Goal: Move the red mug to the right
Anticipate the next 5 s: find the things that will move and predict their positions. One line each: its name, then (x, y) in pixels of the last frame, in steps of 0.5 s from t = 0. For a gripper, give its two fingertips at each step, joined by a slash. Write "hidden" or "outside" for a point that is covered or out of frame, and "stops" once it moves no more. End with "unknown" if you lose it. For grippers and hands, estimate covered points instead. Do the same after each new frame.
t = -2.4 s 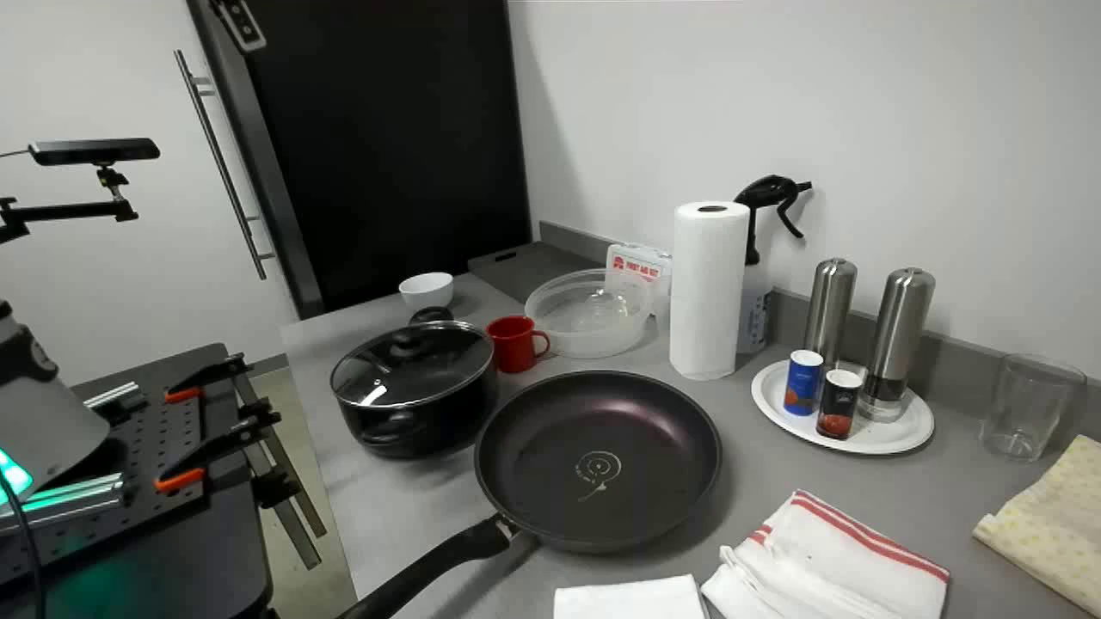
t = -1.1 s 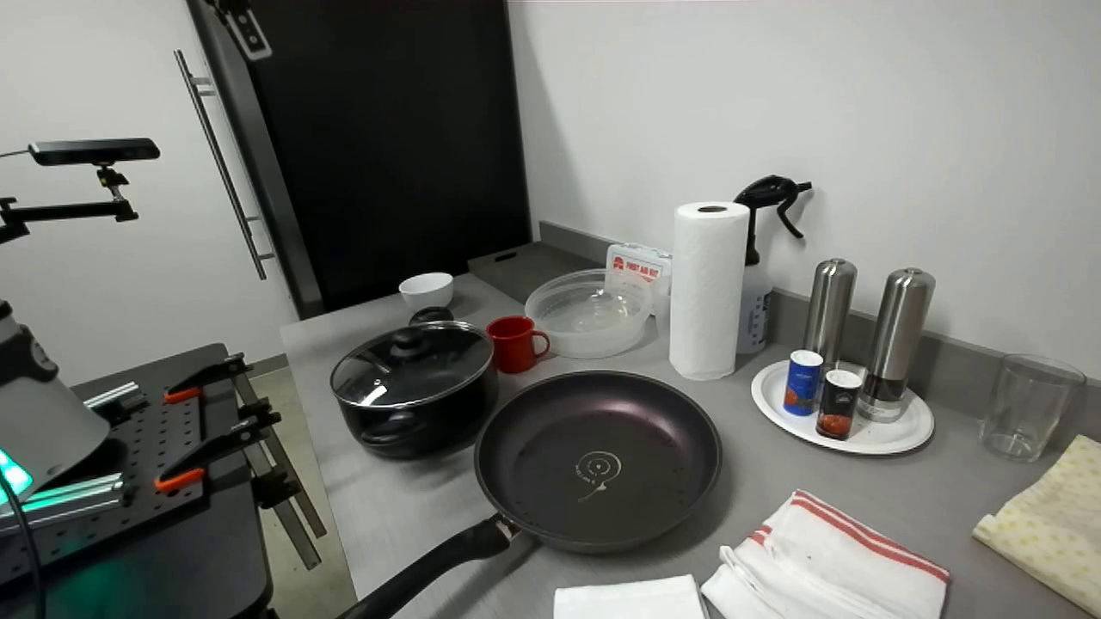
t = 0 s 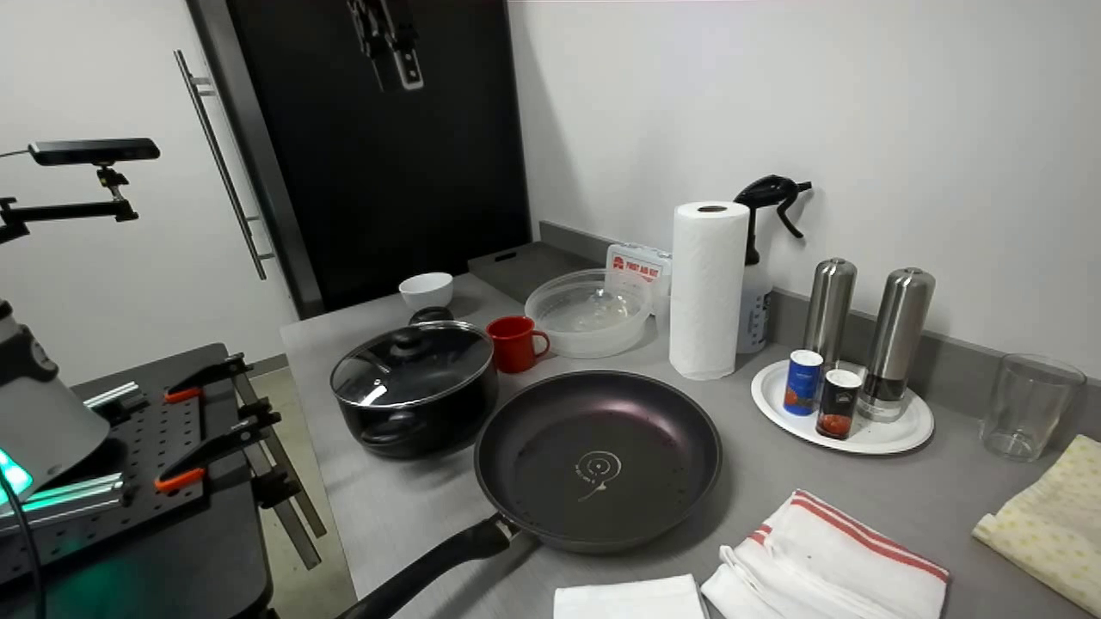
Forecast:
gripper: (418, 87)/(398, 91) (482, 123)/(454, 125) (508, 167)/(470, 167) (529, 208)/(484, 209) (548, 242)/(502, 242) (559, 259)/(514, 261) (551, 283)/(507, 282) (548, 301)/(505, 298) (550, 301)/(507, 298) (552, 307)/(509, 303) (550, 319)/(508, 314)

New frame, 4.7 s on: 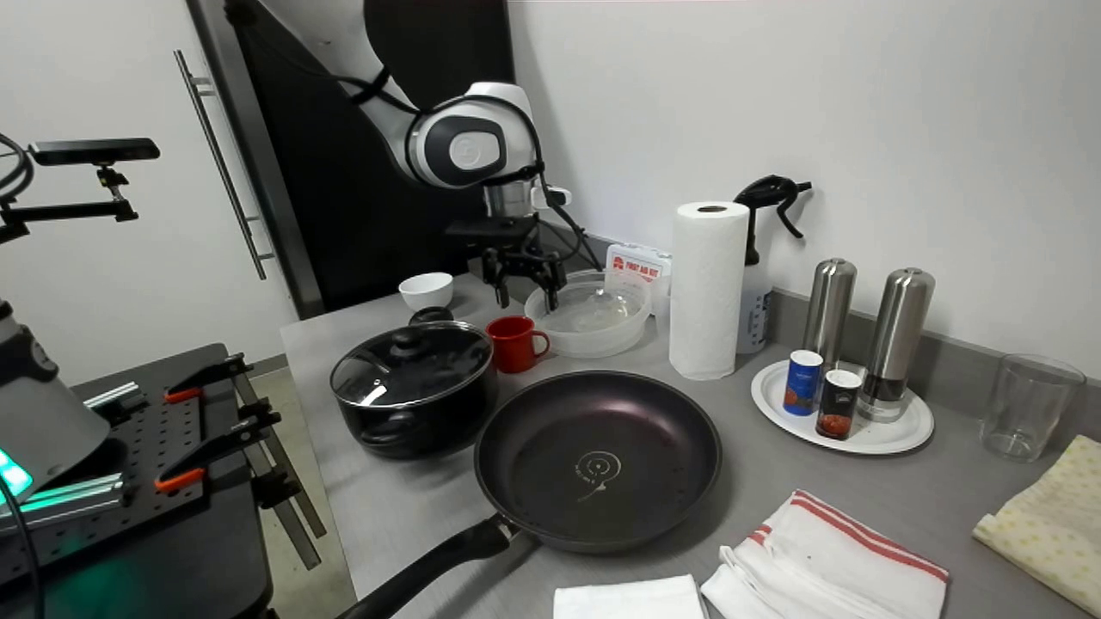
red mug: (514, 344) (514, 344) (514, 344) (515, 344) (517, 344) (525, 346) (530, 346) (523, 336) (510, 318) (503, 302) (506, 289)
gripper: (552, 311)/(509, 307) (549, 324)/(507, 318) (550, 334)/(509, 328) (558, 342)/(518, 334) (555, 349)/(532, 344) (553, 350)/(541, 347) (549, 348)/(545, 348) (545, 338)/(542, 337) (531, 315)/(528, 315) (519, 306)/(515, 305) (525, 289)/(522, 289)

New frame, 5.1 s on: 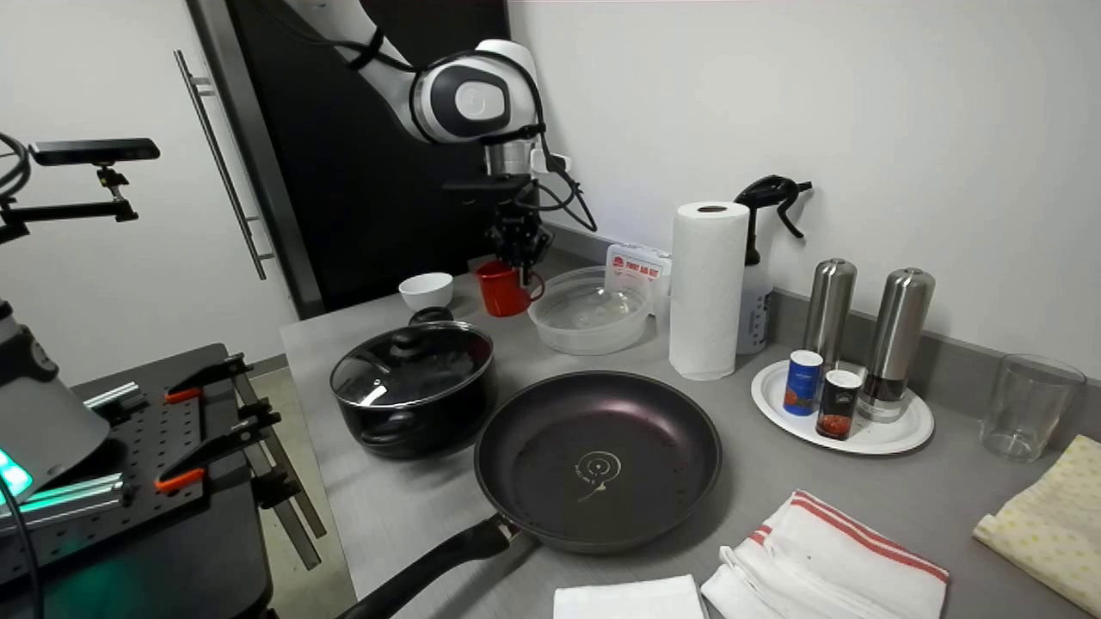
red mug: (506, 287) (524, 276) (538, 270) (568, 270) (598, 270) (626, 275) (649, 284) (649, 283) (650, 282) (672, 282) (698, 285)
gripper: (528, 287)/(524, 286) (545, 277)/(542, 276) (559, 276)/(556, 274) (587, 274)/(585, 272) (611, 280)/(609, 278) (637, 288)/(635, 286) (659, 303)/(658, 300) (662, 315)/(660, 312) (654, 301)/(652, 299) (684, 289)/(683, 287) (706, 299)/(705, 296)

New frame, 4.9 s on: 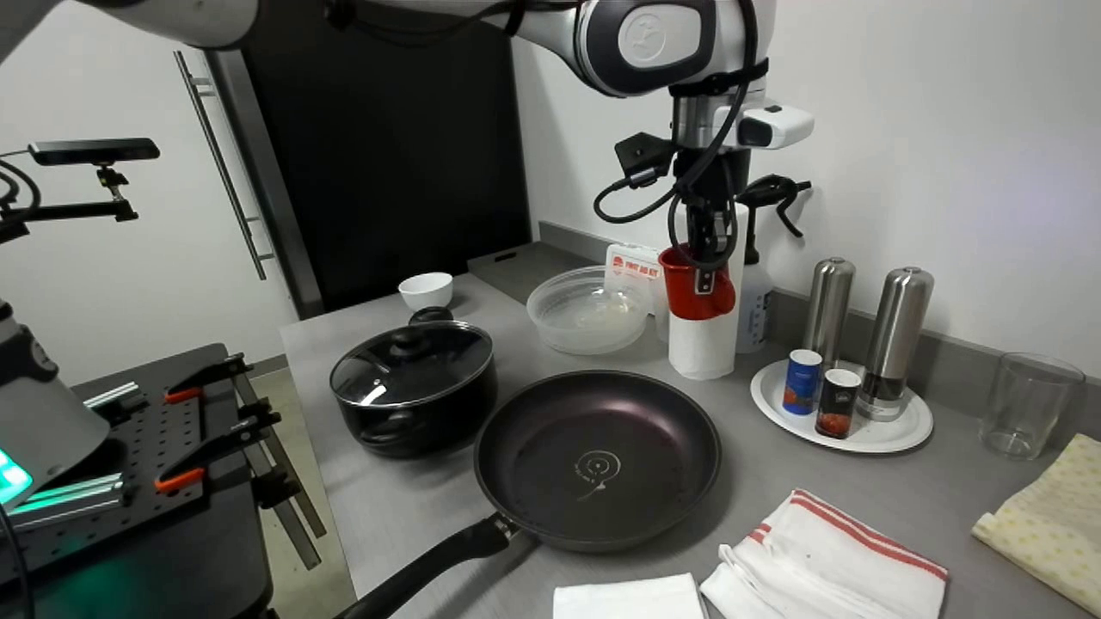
red mug: (697, 282) (707, 302) (707, 327) (703, 346) (703, 353) (702, 360) (697, 367) stops
gripper: (705, 296)/(704, 293) (713, 319)/(712, 316) (716, 341)/(715, 338) (707, 364)/(706, 361) (711, 368)/(710, 365) (707, 376)/(707, 373) (702, 382)/(701, 379) (695, 384)/(694, 381) (698, 386)/(696, 374) (706, 384)/(699, 357) (717, 366)/(706, 331)

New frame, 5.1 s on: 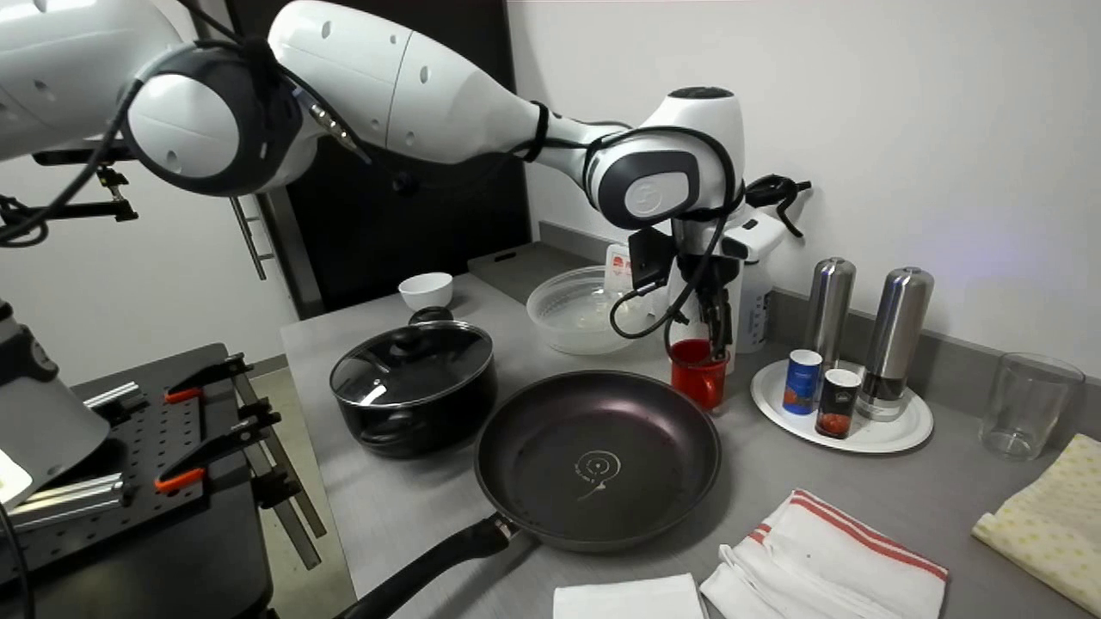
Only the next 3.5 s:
white paper towel roll: (705, 291) (696, 286) (686, 283) (673, 286) (661, 305) stops
gripper: (719, 360)/(708, 325) (729, 308)/(710, 276) (707, 290)/(685, 261) (681, 290)/(657, 263) (629, 279)/(601, 255) (553, 284)/(522, 262) (497, 297)/(461, 279) (486, 299)/(449, 282)

